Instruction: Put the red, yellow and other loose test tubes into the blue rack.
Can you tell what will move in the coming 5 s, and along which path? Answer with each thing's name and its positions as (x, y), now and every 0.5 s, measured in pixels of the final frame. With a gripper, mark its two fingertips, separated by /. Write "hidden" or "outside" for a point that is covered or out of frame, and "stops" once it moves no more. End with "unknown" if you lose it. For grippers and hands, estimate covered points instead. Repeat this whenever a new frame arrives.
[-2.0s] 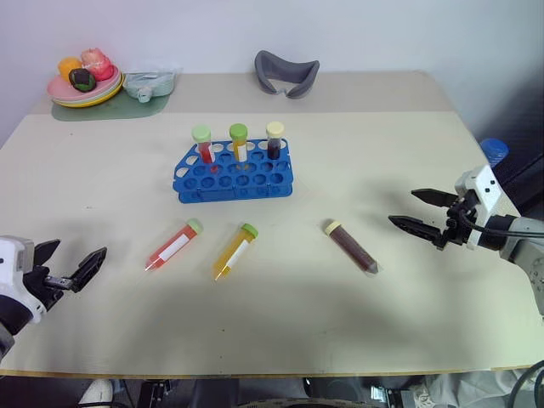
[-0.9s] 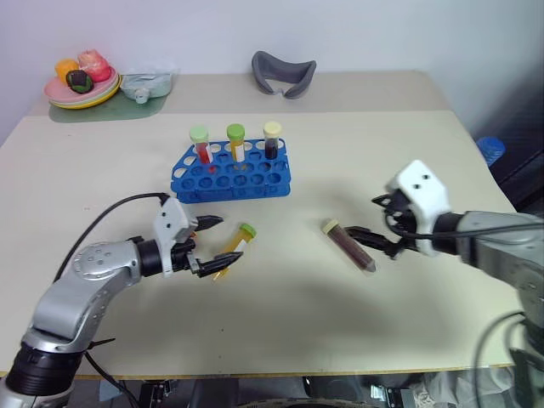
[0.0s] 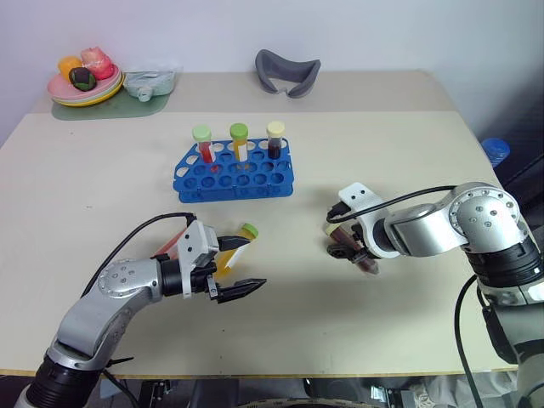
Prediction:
dark brown test tube with cream cap: (351, 247) (349, 249) (344, 244) (277, 153) (275, 151) (270, 150) (269, 156) (272, 165) (273, 166) stops
left gripper: (251, 241)/(267, 280) (248, 239)/(266, 276) (244, 232)/(263, 269) (194, 206)/(224, 227) (193, 202)/(224, 221) (193, 210)/(223, 229) (197, 206)/(227, 225) (205, 197)/(234, 220) (214, 184)/(242, 213) (219, 212)/(245, 238) (216, 235)/(243, 253)
right gripper: (355, 230)/(330, 251) (353, 237)/(337, 247) (348, 233)/(332, 242) (283, 138)/(264, 150) (284, 138)/(263, 148) (280, 138)/(258, 145) (278, 137)/(255, 147) (287, 147)/(264, 168) (306, 174)/(288, 212) (304, 187)/(290, 230) (297, 203)/(287, 249)

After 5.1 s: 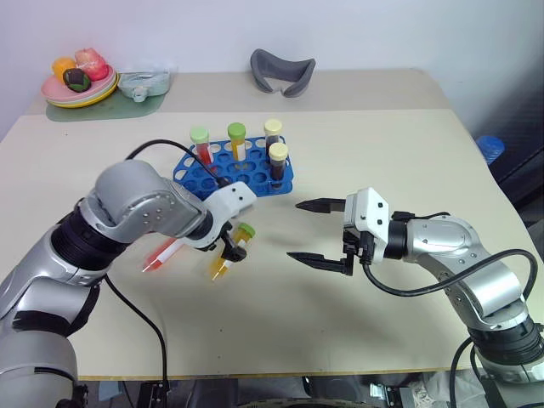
yellow test tube with green cap: (233, 252) (224, 239) (223, 238) (218, 184) (226, 154) (247, 153) (249, 159) (248, 164) stops
left gripper: (216, 240)/(242, 256) (217, 234)/(231, 244) (216, 233)/(230, 242) (219, 177)/(234, 188) (218, 144)/(240, 151) (238, 146)/(258, 150) (217, 150)/(243, 162) (188, 154)/(220, 175) (163, 169)/(199, 198) (160, 222)/(189, 247) (163, 231)/(190, 252)
right gripper: (295, 206)/(286, 253) (292, 207)/(282, 254) (289, 207)/(280, 255) (293, 206)/(281, 252) (297, 195)/(280, 237) (301, 187)/(280, 224) (301, 187)/(279, 225) (299, 188)/(277, 226) (295, 188)/(274, 227) (284, 194)/(267, 235) (289, 221)/(275, 264)

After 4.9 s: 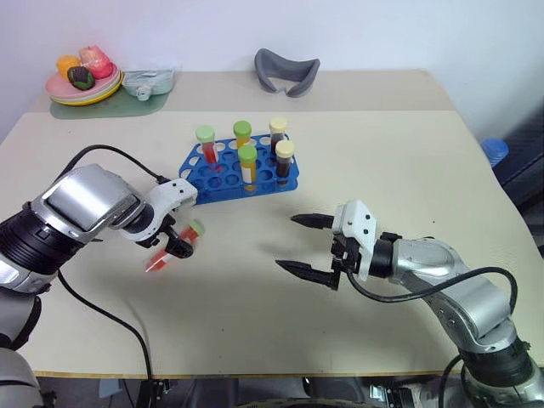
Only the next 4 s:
red test tube with pale green cap: (175, 246) (175, 246) (168, 242) (177, 181) (206, 153) (213, 154) (212, 162) (215, 175) (215, 175)
left gripper: (163, 231)/(190, 252) (163, 232)/(190, 251) (163, 234)/(179, 245) (173, 171)/(190, 183) (196, 143)/(217, 148) (202, 147)/(224, 150) (200, 154)/(224, 158) (185, 159)/(219, 172) (119, 178)/(162, 195)
right gripper: (290, 218)/(275, 261) (287, 230)/(278, 277) (286, 228)/(275, 275) (289, 221)/(276, 266) (288, 215)/(273, 256) (288, 215)/(272, 255) (289, 216)/(272, 255) (303, 211)/(284, 248) (357, 190)/(334, 221)

